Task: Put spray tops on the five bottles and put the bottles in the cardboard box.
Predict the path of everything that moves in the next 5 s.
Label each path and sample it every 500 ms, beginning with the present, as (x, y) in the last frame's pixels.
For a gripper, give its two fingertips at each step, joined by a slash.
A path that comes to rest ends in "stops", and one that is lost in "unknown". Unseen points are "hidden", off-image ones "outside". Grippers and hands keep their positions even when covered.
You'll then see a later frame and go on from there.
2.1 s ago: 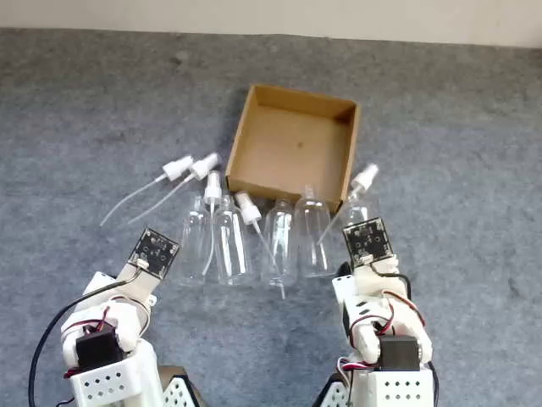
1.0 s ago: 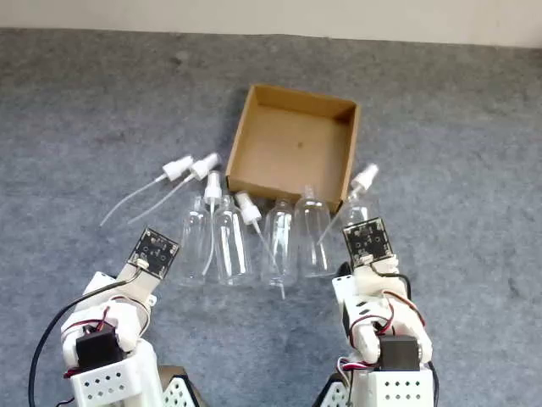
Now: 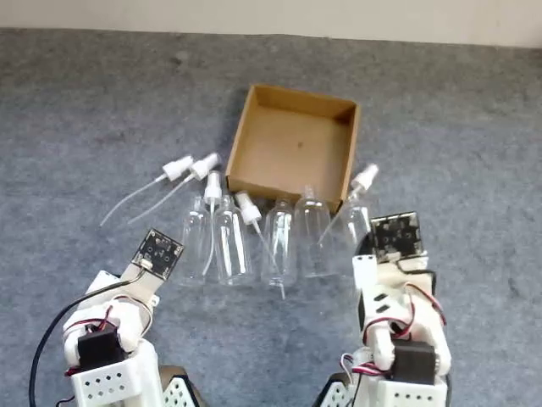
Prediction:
left gripper: (134, 272)/(141, 276) (134, 272)/(141, 276) (134, 272)/(141, 276) (134, 272)/(141, 276) (134, 272)/(141, 276) (134, 272)/(141, 276) (134, 272)/(141, 276) (134, 272)/(141, 276) (134, 272)/(141, 276) (129, 266)/(141, 273) (100, 236)/(137, 256)
right gripper: (369, 233)/(405, 233) (361, 218)/(404, 215) (341, 219)/(380, 215) (358, 235)/(393, 235) (403, 250)/(437, 255) (426, 255)/(458, 262) (444, 257)/(474, 265) (437, 254)/(468, 261) (430, 250)/(462, 258) (425, 241)/(457, 248) (414, 228)/(448, 233)

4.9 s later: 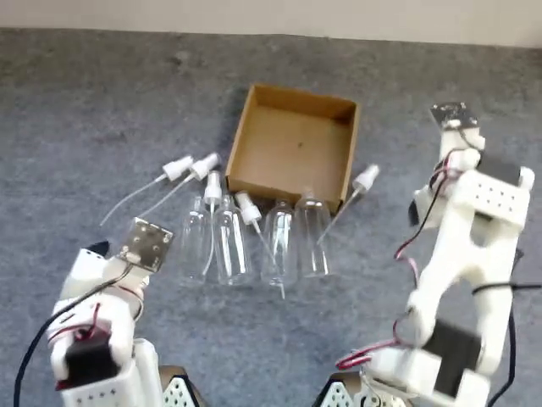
clear plastic bottle: hidden hidden hidden hidden hidden (403, 195) (283, 217) (239, 254) (232, 258) (231, 254) (238, 237)
white spray top with tube: (156, 181) (156, 181) (156, 181) (156, 181) (158, 185) hidden (75, 148) (82, 153) (124, 163) (178, 181) (217, 200)
left gripper: (108, 242)/(141, 261) (72, 210)/(121, 236) (125, 151)/(159, 168) (164, 158)/(193, 173) (165, 166)/(180, 178) (114, 107)/(133, 114) (52, 113)/(94, 107) (44, 137)/(86, 121) (91, 146)/(131, 132) (155, 161)/(189, 158) (197, 181)/(229, 186)
right gripper: (415, 222)/(449, 227) (409, 253)/(444, 254) (409, 253)/(444, 254) (409, 253)/(444, 254) (404, 251)/(439, 252) (378, 203)/(420, 195) (251, 217)/(291, 197) (209, 255)/(245, 230) (202, 265)/(238, 235) (202, 258)/(239, 231) (217, 249)/(247, 214)

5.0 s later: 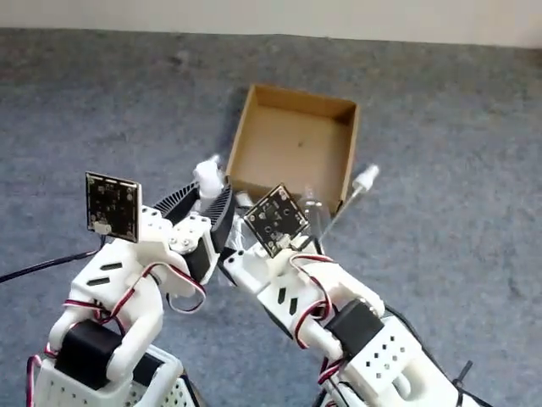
clear plastic bottle: (238, 237) (235, 237) (233, 237) (233, 237) (233, 238) (239, 232) (259, 191) (239, 165) (232, 143) (253, 117) (274, 92)
white spray top with tube: (217, 200) (222, 206) (224, 209) (224, 209) (225, 210) (231, 207) (252, 157) (230, 126) (223, 107) (247, 86) (271, 66)
left gripper: (197, 181)/(229, 186) (205, 189)/(242, 198) (196, 193)/(237, 204) (171, 181)/(213, 193) (183, 141)/(223, 150) (186, 158)/(224, 166) (189, 184)/(226, 192) (195, 189)/(239, 212) (194, 184)/(235, 212) (188, 183)/(217, 201) (181, 182)/(198, 190)
right gripper: (217, 249)/(247, 214) (213, 244)/(243, 209) (209, 238)/(237, 204) (208, 237)/(237, 204) (207, 236)/(238, 205) (217, 232)/(247, 201) (233, 182)/(273, 165) (211, 155)/(255, 141) (206, 133)/(247, 120) (227, 104)/(266, 95) (248, 75)/(285, 70)

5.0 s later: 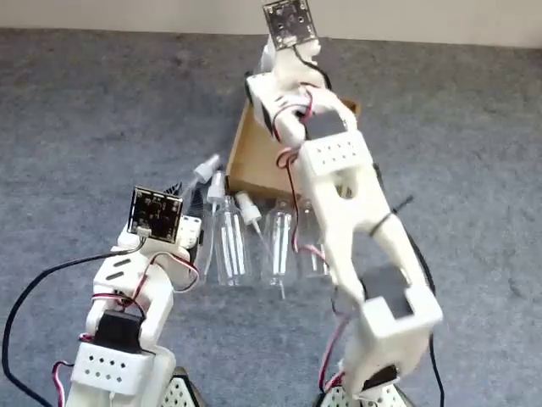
left gripper: (181, 182)/(198, 190) (180, 180)/(191, 182) (180, 180)/(191, 182) (180, 180)/(191, 182) (180, 180)/(191, 182) (180, 180)/(191, 182) (180, 180)/(191, 182) (180, 189)/(191, 192) (173, 207)/(184, 210) (163, 212)/(174, 215) (163, 212)/(174, 215)
right gripper: (248, 75)/(285, 70) (246, 76)/(282, 71) (246, 81)/(283, 75) (247, 85)/(287, 79) (247, 88)/(292, 80) (246, 80)/(295, 73) (259, 86)/(306, 79) (295, 98)/(341, 93) (315, 153)/(360, 146) (306, 211)/(347, 201) (294, 239)/(332, 228)

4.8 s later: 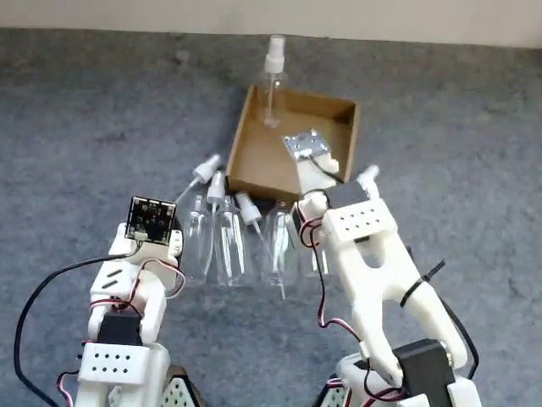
clear plastic bottle: (313, 234) (313, 234) (326, 241) hidden hidden hidden (433, 246) stops
white spray top with tube: (187, 187) (187, 187) (187, 187) (187, 187) (187, 187) (187, 187) (182, 185) (156, 183) (121, 203) hidden hidden
left gripper: (163, 212)/(174, 215) (163, 212)/(174, 215) (163, 212)/(174, 215) (150, 197)/(168, 205) (138, 181)/(162, 195) (163, 166)/(189, 182) (185, 160)/(207, 174) (167, 165)/(183, 175) (133, 183)/(150, 194) (148, 240)/(166, 251) (153, 251)/(171, 262)
right gripper: (295, 231)/(334, 220) (293, 249)/(330, 239) (311, 253)/(345, 243) (357, 259)/(391, 255) (404, 265)/(437, 267) (412, 267)/(445, 270) (411, 267)/(444, 270) (410, 268)/(443, 270) (409, 270)/(442, 271) (411, 261)/(446, 265) (407, 250)/(444, 255)

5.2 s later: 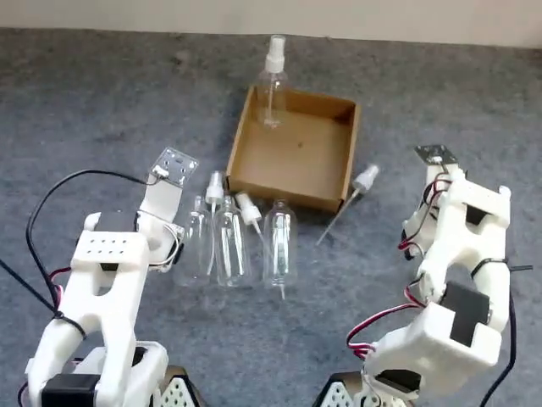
clear plastic bottle: (432, 246) (432, 243) (385, 182) (294, 212) (246, 242) (244, 251) (244, 250) (243, 244) (245, 235) (254, 229) (263, 220)
white spray top with tube: hidden hidden hidden (118, 140) (125, 139) (153, 155) (194, 183) (216, 198) (226, 204) (242, 197) (252, 184)
left gripper: (155, 256)/(173, 266) (155, 256)/(173, 266) (146, 202)/(168, 207) (106, 144)/(134, 137) (95, 122)/(123, 108) (127, 138)/(153, 126) (175, 164)/(199, 156) (198, 180)/(223, 178) (205, 189)/(234, 193) (201, 193)/(233, 199) (180, 189)/(216, 192)
right gripper: (406, 246)/(444, 251) (404, 250)/(439, 254) (357, 187)/(401, 176) (271, 216)/(309, 197) (223, 242)/(258, 218) (218, 254)/(252, 226) (218, 253)/(252, 226) (218, 251)/(251, 221) (222, 246)/(254, 212) (231, 231)/(265, 202) (234, 212)/(273, 192)

